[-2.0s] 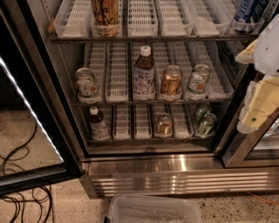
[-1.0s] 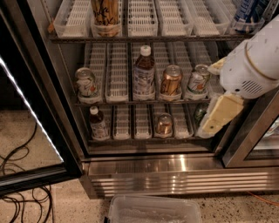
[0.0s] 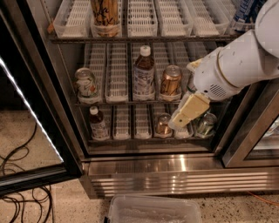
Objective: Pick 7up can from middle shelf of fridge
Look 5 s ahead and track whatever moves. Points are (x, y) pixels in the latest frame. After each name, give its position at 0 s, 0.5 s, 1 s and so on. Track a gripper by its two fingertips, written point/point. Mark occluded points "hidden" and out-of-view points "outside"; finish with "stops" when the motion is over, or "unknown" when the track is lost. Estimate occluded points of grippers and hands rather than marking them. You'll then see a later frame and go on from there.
robot gripper with yellow fingers: (171, 126)/(187, 66) (144, 130)/(164, 70) (122, 130)/(150, 70) (103, 128)/(140, 69) (83, 125)/(129, 68) (90, 121)/(141, 68) (102, 118)/(161, 68) (91, 109)/(159, 64) (91, 109)/(158, 64) (75, 114)/(140, 74) (73, 108)/(130, 76)

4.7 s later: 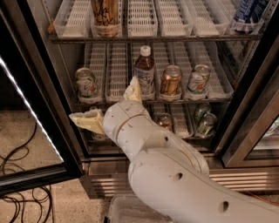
robot gripper with yellow fingers: (70, 116)/(135, 77) (75, 105)/(128, 75) (80, 93)/(121, 73) (81, 84)/(114, 69) (75, 83)/(110, 69) (71, 86)/(107, 73) (67, 89)/(104, 77) (63, 89)/(102, 78) (67, 84)/(106, 73) (71, 80)/(109, 69) (71, 79)/(109, 67)

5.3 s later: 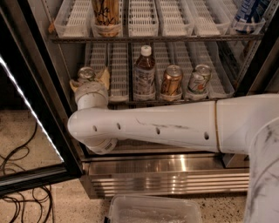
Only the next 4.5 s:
white and green 7up can: (88, 82) (87, 82) (87, 81) (96, 81) (107, 77) (127, 69) (162, 54) (158, 58) (147, 70) (139, 78)
robot gripper with yellow fingers: (70, 81)/(106, 67) (71, 79)/(102, 70) (73, 78)/(99, 70) (80, 76)/(107, 68) (90, 69)/(119, 63) (112, 58)/(141, 55) (152, 39)/(177, 44) (148, 43)/(173, 48) (136, 54)/(161, 59) (128, 62)/(153, 66)

